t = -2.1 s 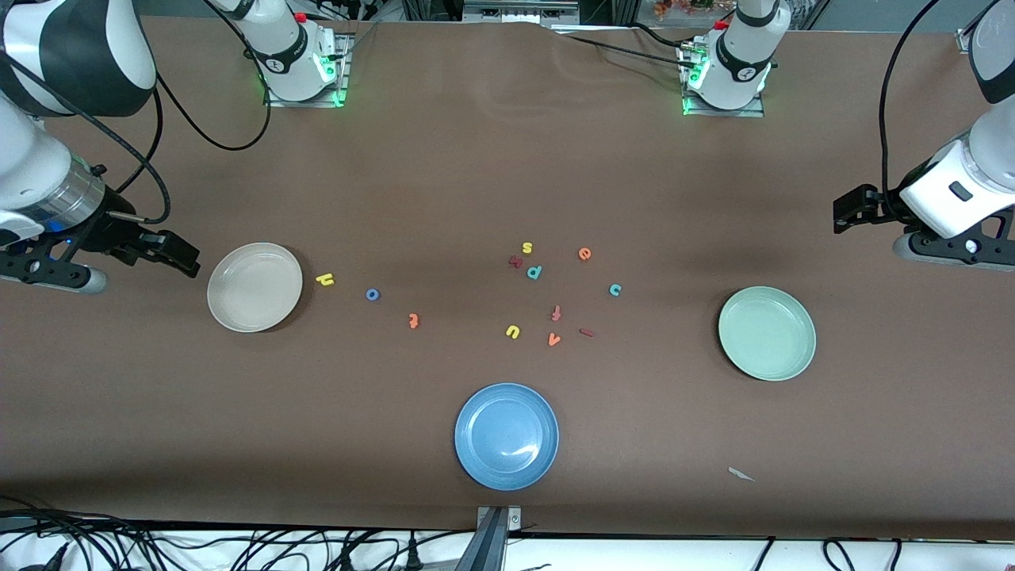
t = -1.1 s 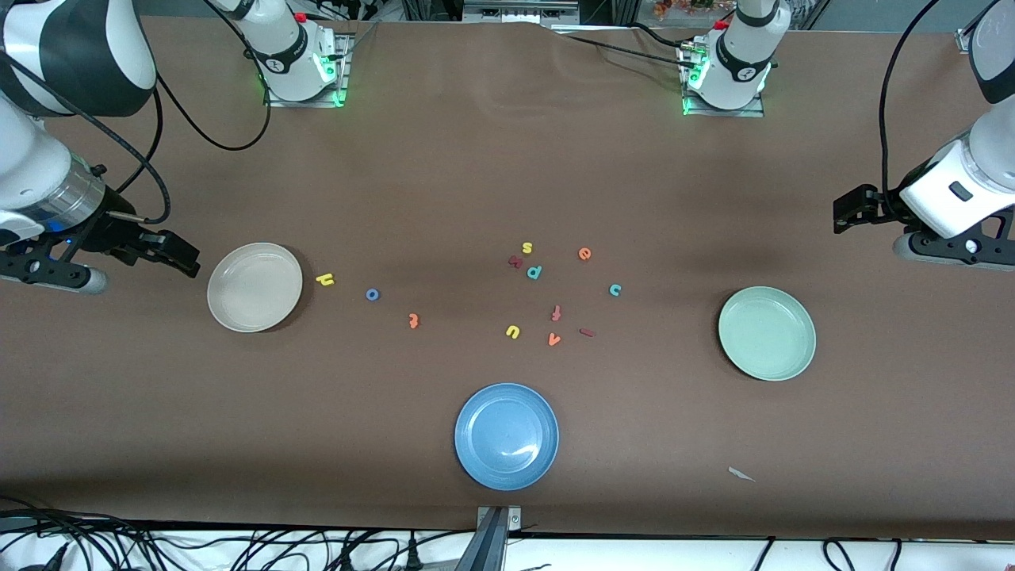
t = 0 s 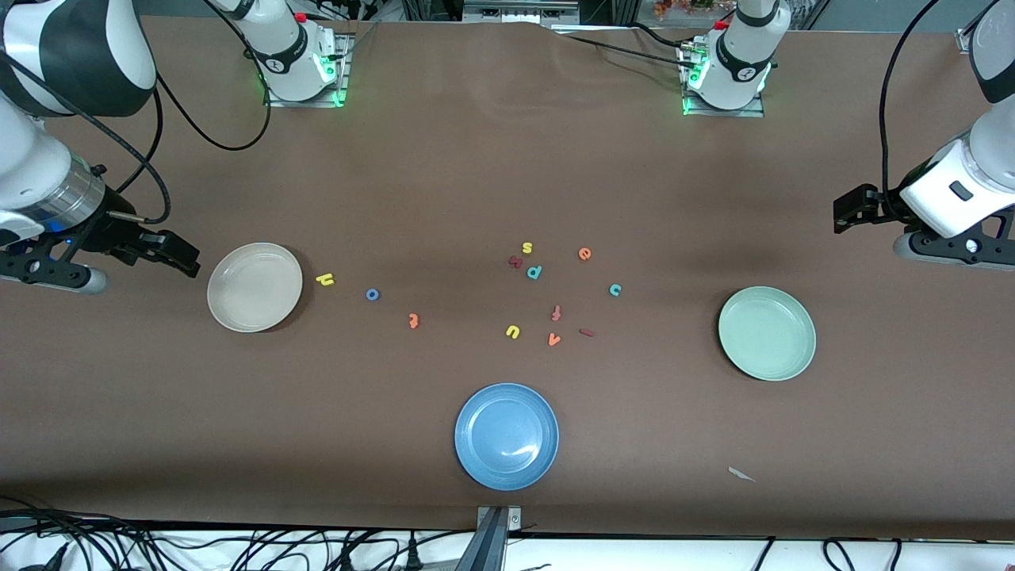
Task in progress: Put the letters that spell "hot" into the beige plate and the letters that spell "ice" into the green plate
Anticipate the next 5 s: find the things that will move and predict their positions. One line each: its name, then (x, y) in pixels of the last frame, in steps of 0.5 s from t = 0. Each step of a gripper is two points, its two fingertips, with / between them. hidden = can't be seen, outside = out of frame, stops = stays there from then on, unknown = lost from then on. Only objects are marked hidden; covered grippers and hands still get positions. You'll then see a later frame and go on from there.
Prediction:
robot's left gripper: (838, 227)/(902, 234) (838, 227)/(902, 234) (838, 227)/(902, 234) (838, 227)/(902, 234) (838, 227)/(902, 234) (838, 227)/(902, 234) (838, 227)/(902, 234) (836, 227)/(900, 234) (828, 226)/(892, 234) (813, 231)/(876, 241) (755, 242)/(813, 253)
robot's right gripper: (138, 261)/(194, 272) (138, 261)/(194, 272) (138, 261)/(194, 272) (139, 261)/(195, 272) (149, 258)/(204, 269) (183, 245)/(232, 260) (242, 229)/(281, 257) (279, 231)/(307, 264) (294, 235)/(314, 269) (306, 250)/(324, 284) (314, 256)/(331, 289)

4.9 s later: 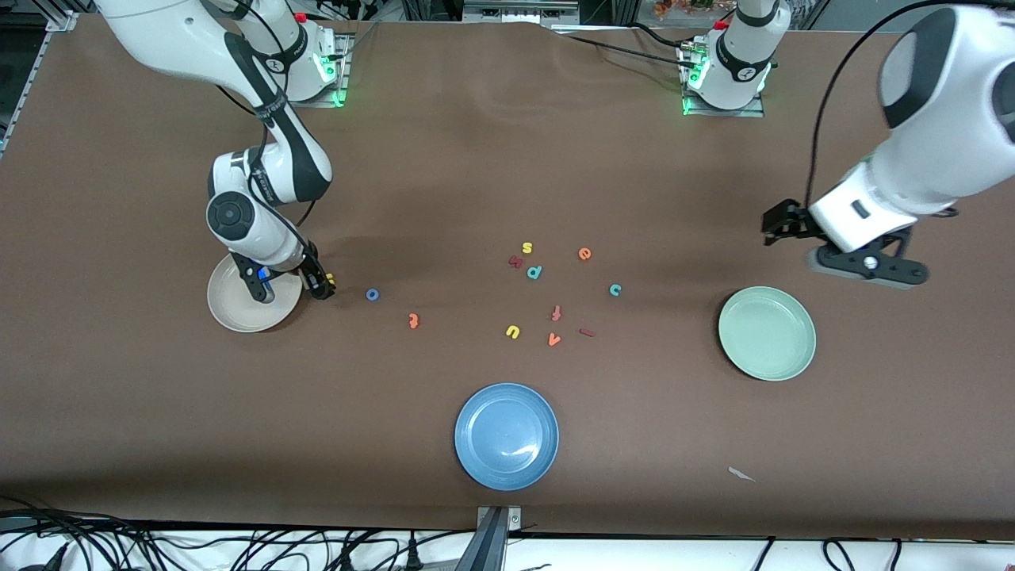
yellow letter h: (325, 279) (325, 279) (325, 279) (325, 279) (325, 279) (320, 265) (279, 273) hidden (239, 284) hidden (239, 284)
robot's left gripper: (767, 240)/(826, 252) (673, 255)/(724, 264) (620, 265)/(664, 272) (600, 276)/(641, 283) (596, 283)/(635, 289) (597, 285)/(626, 289) (603, 287)/(624, 290) (606, 288)/(620, 290) (609, 288)/(620, 289) (627, 294)/(638, 296) (689, 308)/(702, 310)
robot's right gripper: (313, 255)/(330, 288) (314, 263)/(331, 296) (318, 269)/(334, 300) (325, 278)/(333, 292) (326, 276)/(333, 287) (319, 264)/(327, 276) (262, 273)/(273, 283) (228, 284)/(242, 292) (226, 277)/(263, 296) (302, 259)/(341, 274) (332, 269)/(376, 270)

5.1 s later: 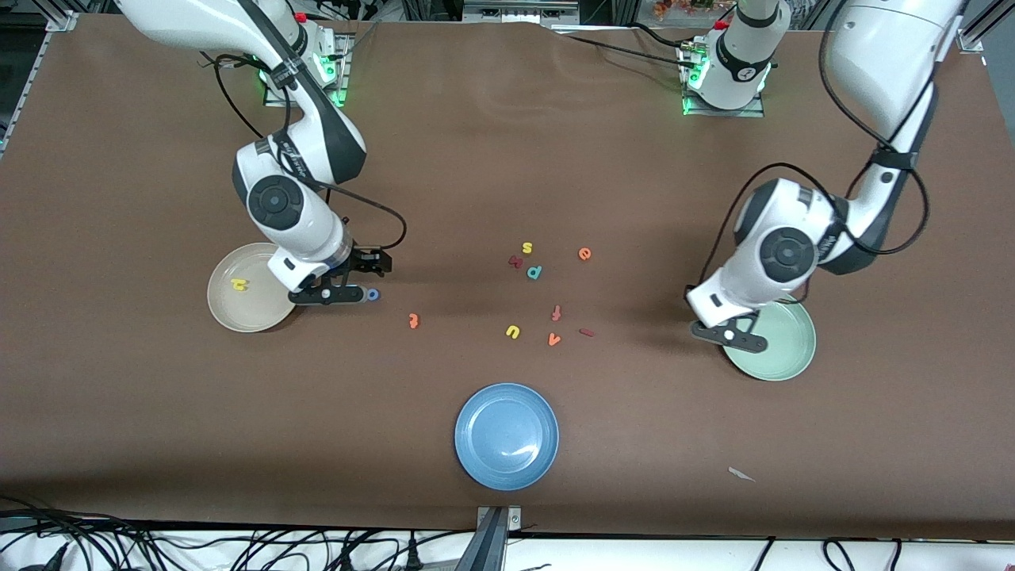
robot's left gripper: (701, 309)/(713, 313) (757, 321)/(770, 326) (726, 315)/(768, 330) (644, 282)/(687, 290) (604, 257)/(645, 260) (571, 242)/(611, 242) (567, 256)/(602, 255) (573, 254)/(601, 252) (572, 252)/(592, 251) stops
robot's right gripper: (337, 274)/(380, 272) (355, 281)/(395, 274) (348, 286)/(387, 277) (347, 290)/(380, 285) (356, 296)/(383, 293) (358, 300)/(383, 298) (365, 298)/(387, 297) (371, 299)/(382, 298) (366, 295)/(378, 294) (295, 288)/(308, 288) (249, 290)/(263, 290)

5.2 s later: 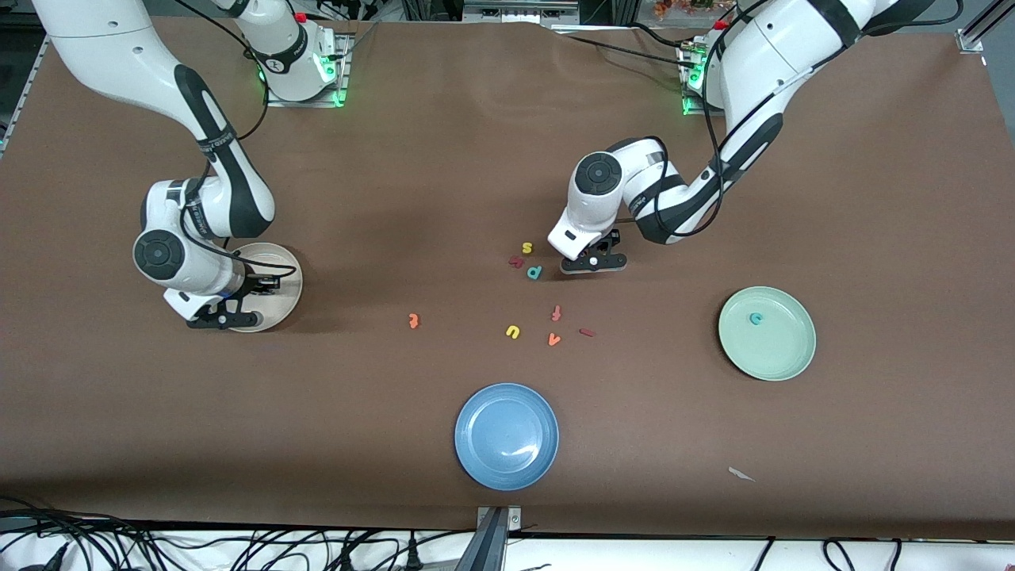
robot's left gripper: (576, 253)/(588, 252) (580, 257)/(592, 256) (619, 274)/(632, 273) (699, 292)/(713, 294) (761, 305)/(776, 310) (737, 311)/(780, 323) (650, 307)/(694, 302) (604, 306)/(642, 287) (588, 329)/(620, 301) (581, 345)/(609, 317) (576, 342)/(600, 320)
robot's right gripper: (256, 290)/(272, 290) (251, 283)/(294, 283) (303, 281)/(348, 275) (307, 293)/(354, 286) (326, 276)/(371, 270) (309, 277)/(355, 276) (320, 285)/(366, 286) (375, 300)/(419, 297) (385, 315)/(426, 314) (397, 313)/(429, 314) (401, 315)/(427, 315)

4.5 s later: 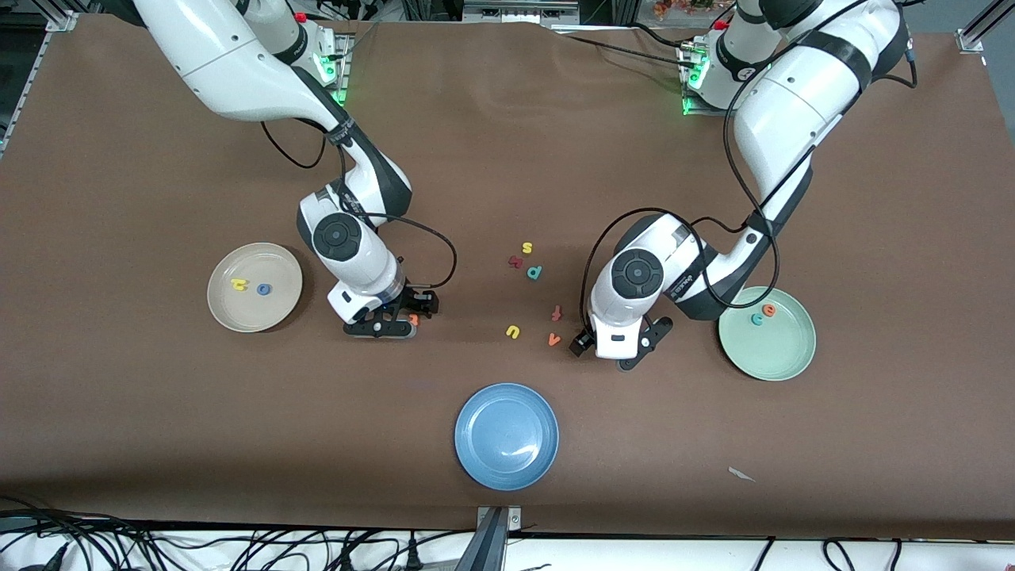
orange letter t: (414, 320) (414, 320) (414, 320) (414, 320) (410, 322) hidden hidden hidden (282, 276) stops
robot's left gripper: (581, 344)/(609, 317) (576, 342)/(600, 320) (579, 339)/(595, 324) (576, 335)/(589, 323) (581, 334)/(587, 328) (583, 333)/(586, 330) (628, 340)/(632, 337) (702, 350)/(707, 349) (752, 336)/(757, 336) (764, 326)/(798, 329) (764, 327)/(812, 330)
robot's right gripper: (396, 313)/(429, 314) (401, 315)/(427, 315) (401, 319)/(424, 319) (404, 322)/(426, 322) (410, 324)/(418, 324) (338, 304)/(347, 305) (258, 284)/(266, 284) (276, 275)/(285, 275) (214, 263)/(257, 264) (99, 247)/(160, 252) (67, 234)/(132, 239)

